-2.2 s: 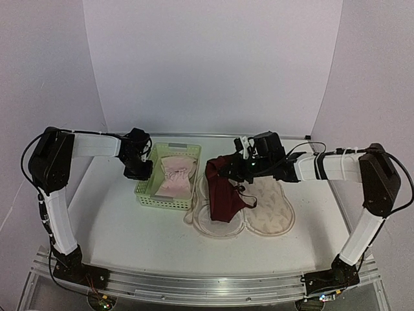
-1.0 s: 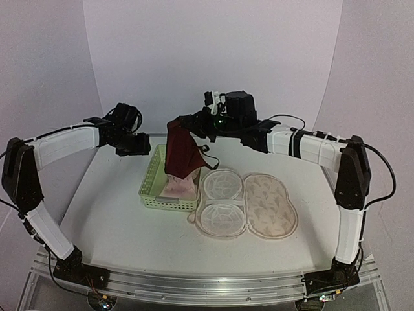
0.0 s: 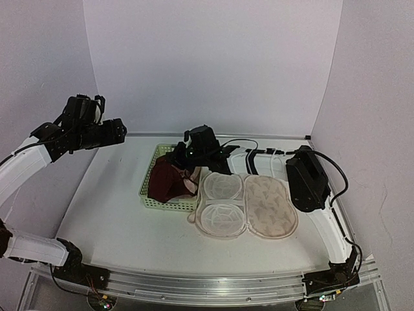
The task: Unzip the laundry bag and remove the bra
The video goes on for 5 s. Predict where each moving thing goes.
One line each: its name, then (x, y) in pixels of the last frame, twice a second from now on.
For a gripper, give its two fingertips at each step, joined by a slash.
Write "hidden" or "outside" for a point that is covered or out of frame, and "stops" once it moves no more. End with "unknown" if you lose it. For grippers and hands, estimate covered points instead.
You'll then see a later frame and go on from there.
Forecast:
dark red bra: (168, 181) (174, 180) (176, 179) (176, 179) (177, 178) (177, 178) (166, 175) (153, 170) stops
green plastic basket: (172, 178) (176, 178) (177, 178) (177, 178) (177, 178) (177, 178) (166, 175) (153, 170) stops
pale pink garment: (180, 178) (184, 179) (186, 179) (186, 179) (186, 179) (186, 179) (175, 175) (162, 170) stops
robot's right gripper: (167, 159)/(167, 160) (173, 179)/(177, 182) (174, 173)/(182, 177) (182, 168)/(193, 170) (199, 155)/(214, 157) (194, 180)/(213, 183) (179, 176)/(198, 182) (160, 167)/(177, 176) (192, 154)/(212, 159) (253, 146)/(274, 148) (291, 191)/(310, 194)

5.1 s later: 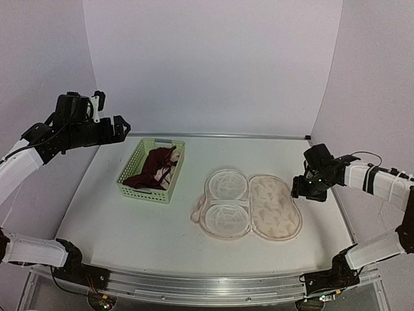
pink floral laundry bag: (249, 205) (249, 205) (249, 205) (247, 205) (250, 201) (246, 194) (234, 198) (231, 200) stops
robot's left gripper: (104, 132)/(129, 128) (104, 132)/(129, 128) (104, 132)/(129, 128) (104, 132)/(129, 128) (102, 131)/(127, 126) (101, 134)/(126, 129) (99, 132)/(124, 128) (99, 132)/(124, 128) (99, 133)/(124, 128) (104, 135)/(128, 132) (109, 140)/(133, 138)
robot's right gripper: (292, 193)/(310, 196) (290, 202)/(302, 205) (288, 200)/(297, 202) (291, 201)/(291, 201) (292, 179)/(292, 179) (264, 157)/(264, 157) (234, 171)/(234, 171) (214, 194)/(214, 194) (203, 191)/(214, 193) (216, 154)/(241, 154) (270, 148)/(294, 152)

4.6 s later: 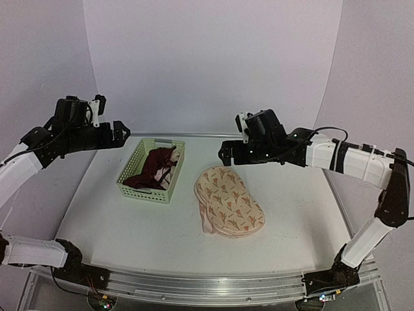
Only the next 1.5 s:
robot's left gripper: (104, 136)/(129, 132) (107, 140)/(132, 137) (92, 140)/(115, 133) (80, 131)/(103, 124)
robot's right gripper: (220, 154)/(246, 153) (278, 148)/(302, 153) (305, 152)/(326, 161) (320, 140)/(341, 150)

